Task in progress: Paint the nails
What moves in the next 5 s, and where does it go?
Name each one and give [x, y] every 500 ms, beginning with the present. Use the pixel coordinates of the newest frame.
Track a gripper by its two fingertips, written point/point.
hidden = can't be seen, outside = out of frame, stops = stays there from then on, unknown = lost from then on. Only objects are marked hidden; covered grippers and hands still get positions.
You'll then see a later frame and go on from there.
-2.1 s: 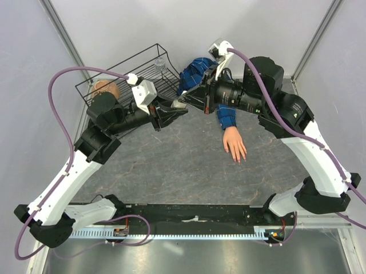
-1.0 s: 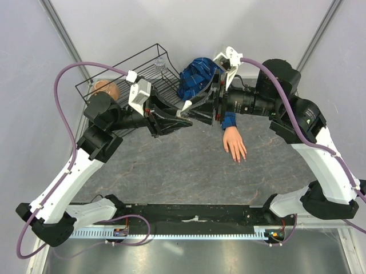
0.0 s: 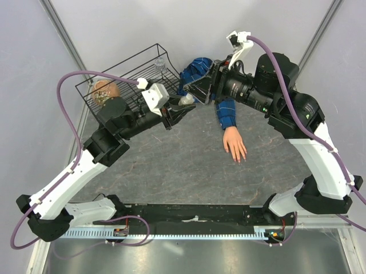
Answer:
clear nail polish bottle: [185, 101] [185, 101] [185, 100] [185, 100] [186, 101] [189, 113] [188, 123] [187, 124] [187, 123] [187, 123] [182, 115]
white brush cap: [189, 96] [190, 97] [190, 96] [190, 93] [191, 93] [194, 105] [196, 115] [196, 115] [198, 114] [200, 113] [213, 114]
robot's left gripper: [193, 99]/[196, 104] [193, 99]/[195, 103] [192, 99]/[195, 103] [192, 98]/[195, 103] [192, 99]/[195, 104] [196, 113]/[198, 118] [197, 124]/[197, 129] [196, 124]/[197, 130] [196, 124]/[196, 130] [195, 124]/[196, 130] [190, 115]/[192, 120]
robot's right gripper: [185, 86]/[195, 82] [186, 89]/[195, 84] [187, 90]/[193, 87] [188, 92]/[193, 89] [191, 90]/[191, 90] [195, 104]/[195, 104] [197, 112]/[197, 112] [198, 111]/[198, 111] [199, 111]/[199, 111] [202, 109]/[202, 109] [220, 100]/[220, 100]

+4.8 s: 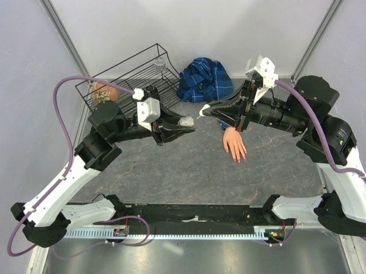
clear nail polish bottle: [186, 122] [176, 107] [179, 103] [185, 102] [190, 102] [191, 100] [192, 99] stops
white brush cap: [204, 110] [225, 120] hidden hidden hidden hidden hidden hidden hidden hidden hidden
robot's left gripper: [194, 122]/[195, 128] [183, 104]/[185, 109] [185, 102]/[188, 106] [190, 102]/[193, 106] [195, 103]/[198, 106] [197, 102]/[199, 105] [197, 100]/[200, 104] stops
robot's right gripper: [206, 106]/[206, 106] [232, 112]/[232, 112] [235, 155]/[235, 155] [242, 159]/[242, 159] [241, 154]/[241, 154] stops

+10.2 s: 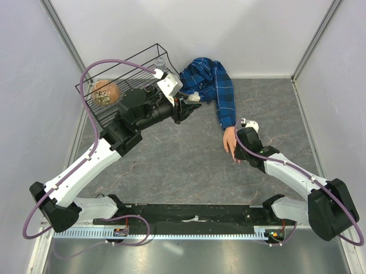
clear nail polish bottle: [194, 97] [194, 97] [191, 100] [183, 114] [183, 126] [186, 130] [189, 131] [194, 128] stops
white brush cap: hidden hidden hidden [220, 109] [221, 104] [221, 101] [215, 101] [207, 107] [204, 111] stops
robot's left gripper: [199, 99]/[201, 103] [199, 99]/[201, 103] [197, 99]/[200, 102] [190, 114]/[192, 118] [191, 128]/[192, 132] [193, 132]/[194, 136] [198, 135]/[198, 140] [201, 131]/[201, 136] stops
robot's right gripper: [238, 152]/[238, 152] [239, 155]/[239, 155] [238, 139]/[238, 139] [223, 107]/[223, 107] [226, 104]/[226, 104] [227, 116]/[227, 116] [217, 96]/[217, 96] [210, 102]/[210, 102] [206, 107]/[206, 107] stops

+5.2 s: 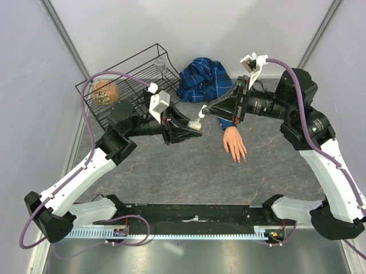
clear nail polish bottle: [194, 125] [195, 125] [195, 122] [198, 107] [204, 95] [205, 90] [200, 91] [196, 96] [191, 106] [190, 112] [190, 112]
white brush cap: [202, 112] [199, 114] [198, 114] [202, 101] [208, 89] [209, 84] [204, 83] [198, 88] [192, 97] [191, 103] [190, 102]
robot's left gripper: [202, 129]/[202, 133] [202, 130]/[202, 134] [201, 126]/[202, 130] [204, 106]/[206, 110] [216, 90]/[218, 93] [213, 90]/[216, 94] [210, 91]/[213, 94] [203, 96]/[205, 100] [201, 113]/[201, 117] [200, 116]/[199, 120] [200, 116]/[199, 120]
robot's right gripper: [205, 108]/[205, 108] [198, 109]/[198, 109] [199, 114]/[199, 114] [201, 98]/[201, 98] [214, 83]/[214, 83] [208, 84]/[212, 83] [195, 89]/[209, 87] [202, 107]/[222, 90] [196, 109]/[197, 97] [196, 107]/[194, 98] [192, 107]/[189, 99]

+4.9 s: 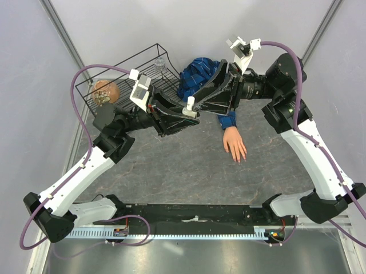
clear nail polish bottle: [190, 112] [190, 110] hidden hidden [190, 110] [186, 119] [188, 110] [191, 94] [191, 99] [189, 112] [186, 119]
white brush cap: [190, 103] [190, 100] hidden [196, 88] [191, 102] [187, 111] [189, 101] [192, 85] [193, 91] [192, 104] [188, 112]
robot's left gripper: [200, 116]/[199, 120] [200, 115]/[200, 119] [202, 84]/[206, 88] [200, 94]/[203, 97] [197, 113]/[197, 117] [195, 125]/[193, 129] [196, 124]/[194, 127] [208, 84]/[211, 88] [206, 91]/[209, 95] [199, 118]/[199, 123] [197, 127]/[195, 131]
robot's right gripper: [193, 107]/[191, 98] [189, 105]/[188, 102] [192, 81]/[192, 81] [191, 99]/[217, 90] [193, 114]/[204, 97] [189, 113]/[188, 105] [184, 112]/[184, 108] [199, 76]/[199, 76] [196, 89]/[225, 81] [194, 114]/[206, 91] [183, 121]/[185, 107]

